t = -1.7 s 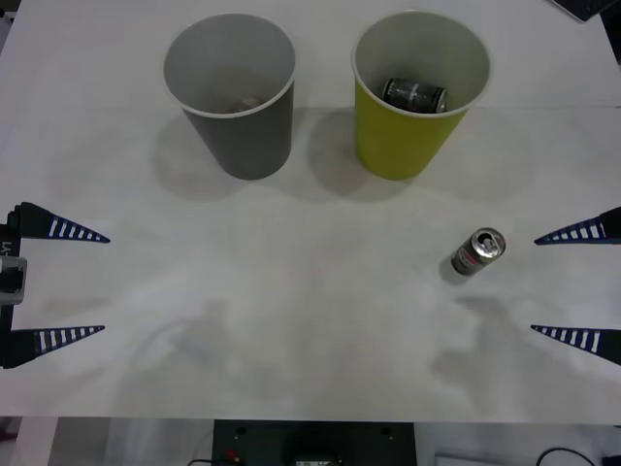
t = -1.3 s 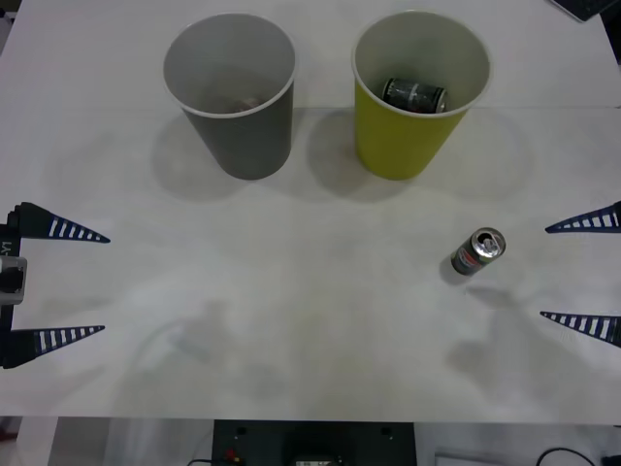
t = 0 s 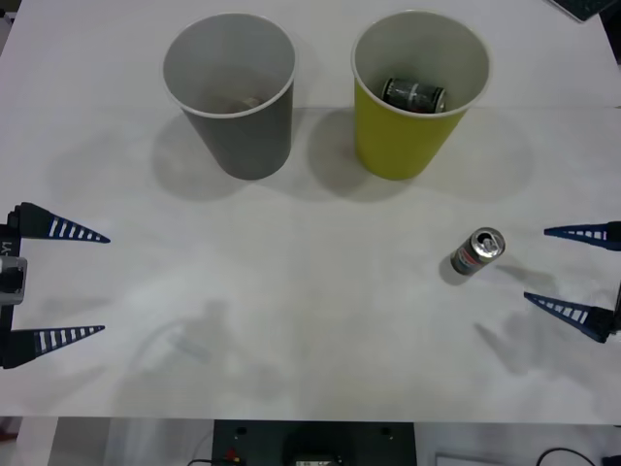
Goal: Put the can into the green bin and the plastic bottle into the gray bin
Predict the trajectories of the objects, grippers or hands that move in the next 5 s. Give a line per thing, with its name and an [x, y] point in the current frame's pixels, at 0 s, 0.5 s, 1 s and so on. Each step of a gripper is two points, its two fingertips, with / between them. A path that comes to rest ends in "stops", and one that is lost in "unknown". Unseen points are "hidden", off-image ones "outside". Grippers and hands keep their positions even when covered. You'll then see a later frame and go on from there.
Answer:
black Pepsi can: [478, 250] [478, 250] [478, 250] [478, 250] [473, 257] [468, 258] [473, 254] [484, 249] [495, 234] [507, 216] [527, 185]
robot's right gripper: [530, 293]/[547, 234] [493, 289]/[516, 240] [465, 283]/[494, 239] [442, 277]/[475, 238] [433, 273]/[463, 240] [446, 258]/[450, 254] [451, 254]/[453, 251] [465, 252]/[467, 249] [468, 244]/[471, 241] [478, 229]/[481, 226] [503, 191]/[506, 189]

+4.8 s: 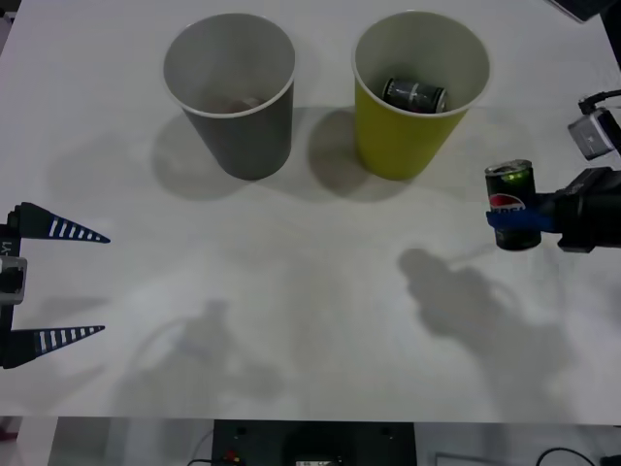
black Pepsi can: [513, 205] [531, 152] [507, 95] [468, 52] [442, 35] [425, 61] [411, 104] stops
robot's right gripper: [490, 210]/[493, 208] [516, 163]/[519, 160] [490, 106]/[493, 103] [446, 62]/[450, 60] [425, 44]/[429, 42] [414, 53]/[446, 25] [435, 56]/[471, 23] [481, 100]/[507, 49] [526, 160]/[542, 95] [558, 219]/[565, 147] [571, 274]/[569, 199]

